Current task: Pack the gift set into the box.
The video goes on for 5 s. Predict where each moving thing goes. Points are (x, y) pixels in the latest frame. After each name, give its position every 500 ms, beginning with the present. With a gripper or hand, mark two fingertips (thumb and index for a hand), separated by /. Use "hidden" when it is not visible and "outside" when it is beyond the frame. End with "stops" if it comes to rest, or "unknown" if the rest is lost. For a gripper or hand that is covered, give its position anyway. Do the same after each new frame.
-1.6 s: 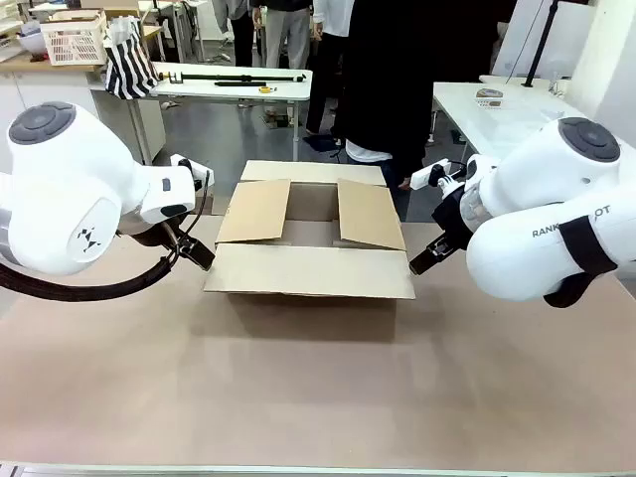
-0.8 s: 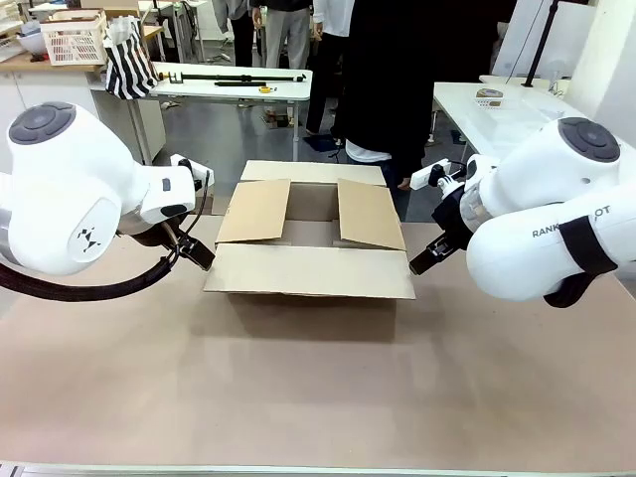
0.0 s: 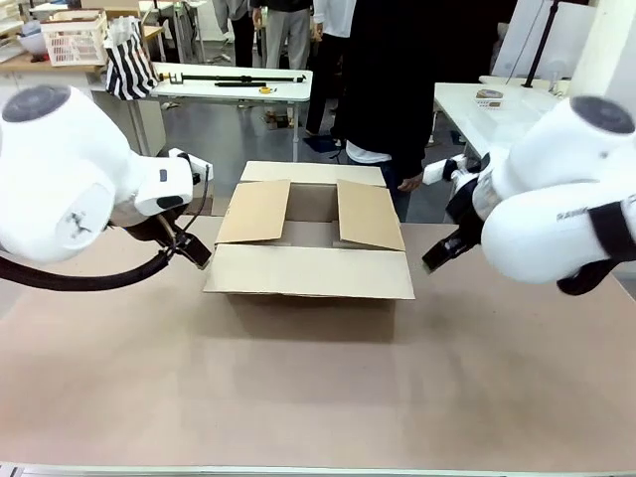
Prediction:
white rectangular device: (550, 115) hidden hidden hidden (550, 115) (545, 61) (533, 51) (522, 108) (528, 129) stops
hand on the left: (415, 184)/(400, 189) (417, 188)/(401, 193) (418, 192)/(401, 197) (405, 182)/(390, 187) (391, 173)/(379, 177) (413, 179)/(398, 183) (429, 186)/(412, 191) (422, 187)/(405, 193) (420, 184)/(405, 190) (453, 170)/(441, 179) (486, 156)/(477, 167)
hand on the right: outside outside outside outside (544, 112)/(558, 108) (535, 67)/(552, 65) (522, 58)/(540, 58) (513, 104)/(532, 104) (513, 121)/(535, 122) outside outside
robot's left gripper: (204, 265)/(169, 242) (210, 217)/(172, 196) (213, 214)/(185, 207) (37, 79)/(88, 137) (26, 63)/(86, 130) (20, 59)/(79, 129) (205, 91)/(189, 145) (312, 190)/(266, 195) (305, 217)/(261, 213) (294, 204)/(248, 200) (300, 212)/(255, 198)
robot's right gripper: (463, 248)/(428, 266) (492, 160)/(442, 165) (506, 164)/(461, 149) (617, 135)/(614, 68) (593, 155)/(596, 90) (610, 148)/(613, 80) stops

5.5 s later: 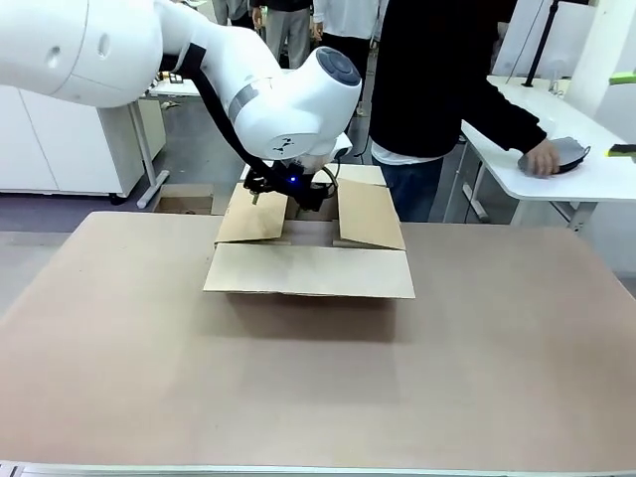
gray zippered pouch: (553, 157) (555, 146) (569, 104) (570, 46) (511, 109) (504, 122) (504, 120) (504, 120) hidden hidden hidden
hand on the left: (555, 157)/(552, 173) (547, 146)/(545, 163) (560, 102)/(557, 118) (569, 51)/(562, 63) (537, 106)/(531, 116) (524, 106)/(517, 117) (561, 92)/(555, 108) (573, 145)/(578, 154) outside outside outside
robot's left gripper: (297, 216)/(257, 201) (282, 219)/(244, 202) (280, 201)/(240, 183) (261, 167)/(218, 151) (232, 153)/(186, 144) (214, 168)/(168, 169) (208, 184)/(165, 192) stops
robot's right gripper: (609, 149)/(613, 81) (610, 149)/(614, 81) (610, 149)/(614, 81) (610, 149)/(614, 81) (610, 149)/(613, 82) (610, 149)/(613, 81) (610, 149)/(613, 81) (608, 151)/(610, 83) (466, 182)/(431, 144) (447, 186)/(408, 156) (401, 222)/(359, 210)

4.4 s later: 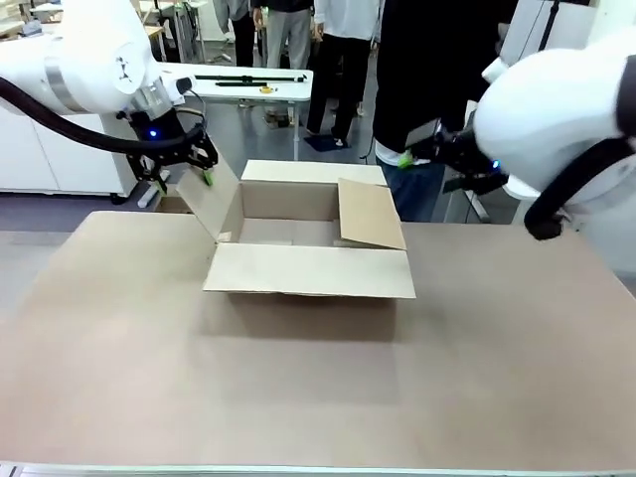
robot's right gripper: (442, 190)/(403, 162) (411, 222)/(369, 206) (372, 208)/(332, 206) (373, 195)/(334, 210) (382, 199)/(344, 216) (391, 185)/(351, 201) (427, 167)/(384, 183) (439, 170)/(393, 181) (461, 171)/(414, 170) (458, 194)/(418, 175) (454, 208)/(417, 185)

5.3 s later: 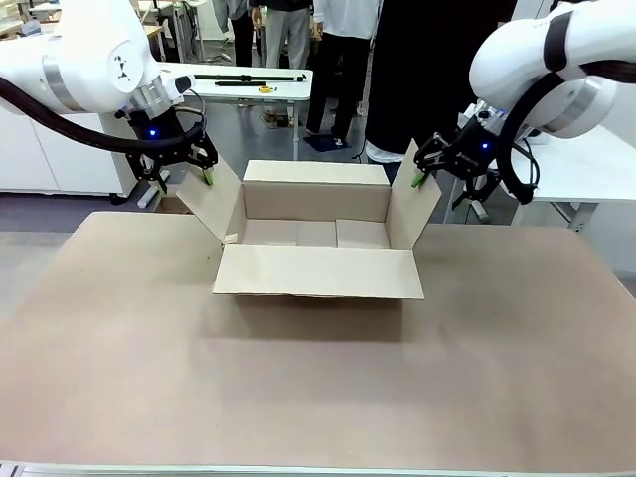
white plastic basket: (507, 119) (494, 119) (442, 128) (373, 125) (334, 145) (316, 178) (318, 219) (318, 228) stops
gray zippered pouch: hidden hidden (420, 119) (365, 111) (325, 129) (307, 162) (309, 211) (309, 221) stops
white rectangular device: hidden hidden (408, 143) (351, 137) (306, 158) (284, 193) (288, 238) (289, 246) stops
yellow and black marker: hidden hidden hidden hidden hidden (368, 193) (367, 233) (367, 241) stops
hand on the left: outside outside (389, 120)/(387, 133) (325, 108)/(321, 119) (276, 124)/(265, 133) (254, 156)/(239, 165) (264, 200)/(245, 213) (297, 128)/(302, 145) outside outside outside
hand on the right: outside outside (458, 109)/(467, 116) (419, 112)/(428, 119) (392, 127)/(403, 135) (378, 156)/(391, 166) (375, 204)/(391, 215) (353, 135)/(356, 148) outside outside outside

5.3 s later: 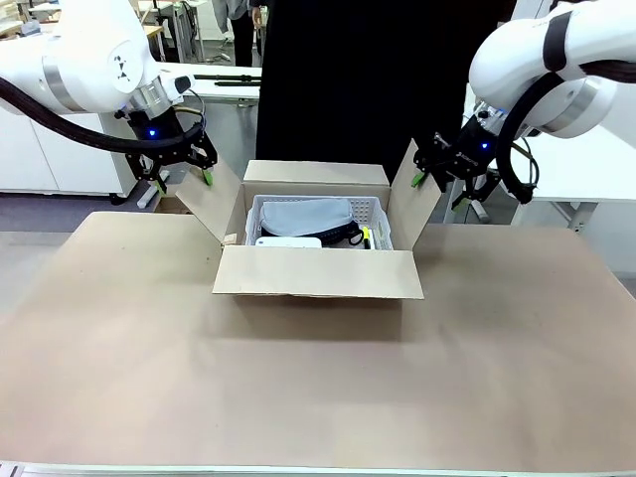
hand on the left: outside outside (231, 207)/(229, 215) outside (234, 195)/(228, 206) (247, 176)/(241, 189) (256, 177)/(243, 193) (246, 197)/(233, 220) (234, 217)/(228, 244) (267, 202)/(266, 226) (296, 216)/(287, 243)
hand on the right: outside (408, 214)/(413, 223) (399, 206)/(402, 216) (404, 206)/(409, 216) (402, 195)/(408, 207) (388, 180)/(391, 193) (383, 179)/(388, 195) (358, 181)/(371, 199) (329, 184)/(351, 203) (321, 187)/(341, 202) (314, 197)/(329, 205)
robot's left gripper: (210, 183)/(166, 191) (202, 102)/(173, 132) (26, 16)/(56, 81) (77, 19)/(89, 77) stops
robot's right gripper: (452, 209)/(415, 186) (461, 142)/(442, 96) (546, 116)/(578, 45) (522, 112)/(543, 43) stops

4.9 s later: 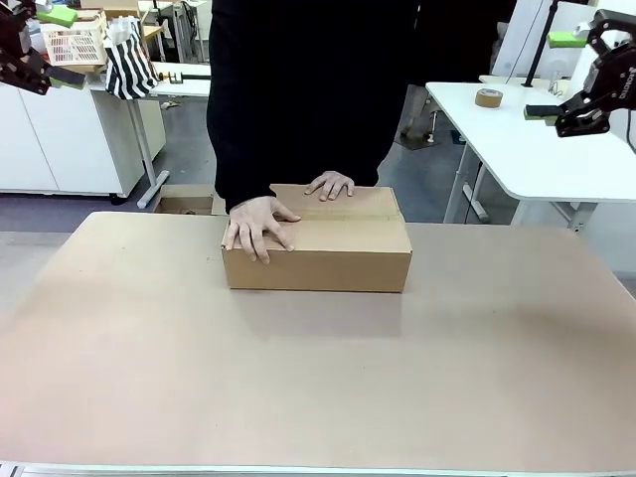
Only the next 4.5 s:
brown cardboard box: (317, 237) (321, 251) (321, 254) (317, 271) (315, 282) stops
hand on the left: (299, 219)/(292, 248) (285, 204)/(264, 223) (290, 197)/(267, 207) (291, 208)/(267, 214) (289, 216)/(264, 222) stops
hand on the right: (306, 193)/(322, 200) (347, 213)/(358, 228) (345, 204)/(361, 215) (340, 211)/(360, 220) (342, 221)/(362, 230) stops
robot's left gripper: (73, 21)/(85, 80) (73, 21)/(85, 80) (73, 21)/(85, 80) (73, 21)/(85, 80) (73, 21)/(85, 80) (73, 21)/(85, 80) (138, 43)/(137, 59) (181, 179)/(206, 163) (188, 192)/(211, 167) (233, 280)/(251, 243)
robot's right gripper: (525, 112)/(547, 43) (525, 112)/(547, 43) (525, 112)/(547, 43) (525, 112)/(547, 43) (525, 112)/(547, 43) (525, 112)/(547, 43) (454, 140)/(468, 103) (416, 131)/(424, 134) (381, 166)/(402, 181) (354, 239)/(381, 268)

